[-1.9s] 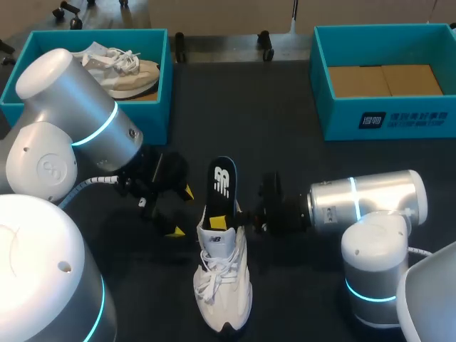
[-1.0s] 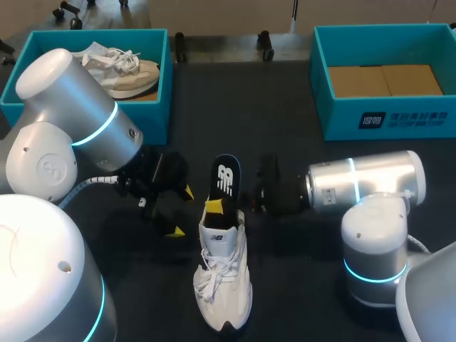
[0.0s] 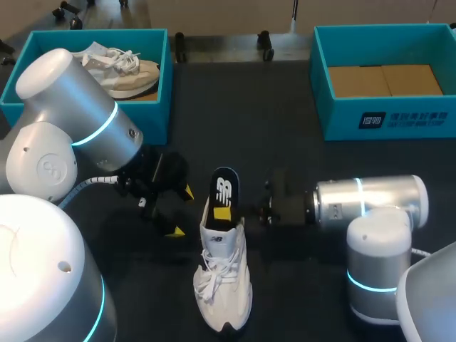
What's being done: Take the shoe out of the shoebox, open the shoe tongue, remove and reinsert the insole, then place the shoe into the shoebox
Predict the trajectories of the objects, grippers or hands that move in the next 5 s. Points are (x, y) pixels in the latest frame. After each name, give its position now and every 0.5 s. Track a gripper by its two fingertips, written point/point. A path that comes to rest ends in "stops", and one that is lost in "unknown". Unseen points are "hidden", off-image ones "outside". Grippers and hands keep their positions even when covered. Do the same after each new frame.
black insole with white logo: (222, 234) (222, 241) (222, 244) (222, 245) (222, 249) (223, 250) (223, 250) (223, 254) stops
robot's right gripper: (214, 214)/(215, 214) (212, 225)/(212, 224) (207, 217)/(210, 213) (213, 207)/(214, 206) (213, 219)/(213, 218) (208, 221)/(211, 219) (210, 210)/(215, 206) (218, 213)/(218, 213) (212, 223)/(213, 222) (208, 211)/(215, 207) (215, 210)/(216, 209)

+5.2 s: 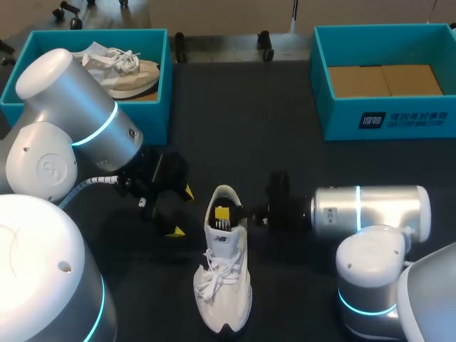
robot's left gripper: (189, 201)/(181, 233) (189, 201)/(181, 233) (189, 201)/(181, 233) (189, 201)/(181, 233) (199, 187)/(186, 220) (158, 169)/(140, 201) (119, 153)/(96, 182) (101, 133)/(74, 162) (85, 121)/(54, 149) (73, 96)/(38, 120) (75, 95)/(39, 116)
robot's right gripper: (216, 215)/(217, 214) (211, 215)/(217, 213) (208, 208)/(220, 201) (214, 208)/(226, 202) (230, 203)/(243, 199) (244, 180)/(256, 180) (242, 170)/(244, 171) (234, 170)/(234, 170) (225, 180)/(225, 180) (213, 194)/(213, 194) (218, 197)/(218, 197)

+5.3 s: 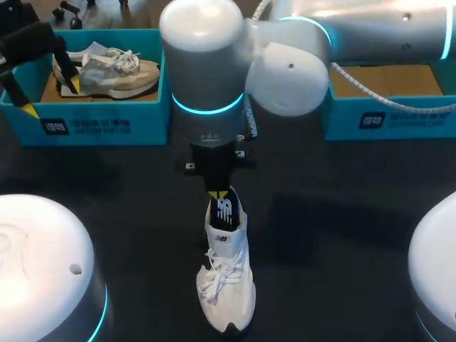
robot's right gripper: (218, 197)/(218, 197) (221, 203)/(221, 203) (226, 208)/(226, 208) (226, 209)/(226, 209) (230, 217)/(230, 217) (229, 211)/(229, 211) (226, 194)/(226, 194) (226, 197)/(226, 197) (225, 206)/(225, 206) (224, 224)/(224, 224) (221, 239)/(221, 239)

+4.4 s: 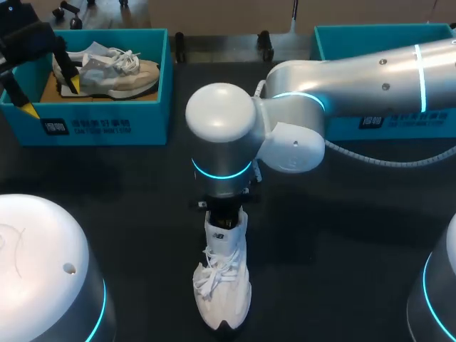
robot's right gripper: (224, 221)/(224, 221) (221, 240)/(221, 240) (223, 209)/(223, 209) (222, 216)/(222, 216) (218, 239)/(218, 239) (218, 220)/(218, 220) (221, 207)/(221, 207) (224, 224)/(224, 224) (226, 227)/(226, 227) (229, 210)/(229, 210) (228, 228)/(228, 228)

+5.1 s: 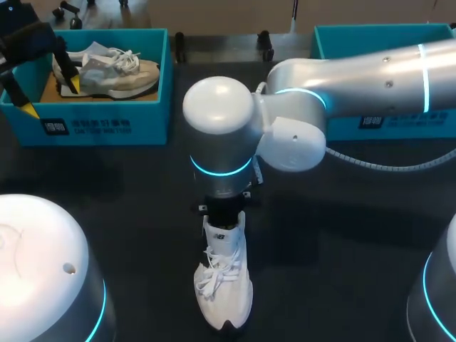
robot's right gripper: (226, 228)/(226, 228) (224, 220)/(224, 220) (222, 236)/(222, 236) (227, 232)/(227, 232) (229, 219)/(229, 219) (220, 229)/(230, 228) (201, 232)/(240, 229) (200, 238)/(241, 234) (200, 249)/(242, 242) (195, 267)/(239, 257) (204, 264)/(234, 257)

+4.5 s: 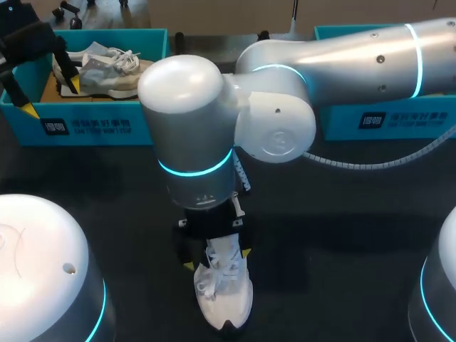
robot's right gripper: (195, 267)/(239, 257) (204, 264)/(234, 257) (214, 250)/(233, 245) (220, 239)/(238, 237) (214, 241)/(230, 237) (219, 236)/(231, 234) (215, 226)/(227, 224) (209, 208)/(243, 191) (220, 207)/(244, 178) (222, 196)/(227, 164) (222, 203)/(213, 171)

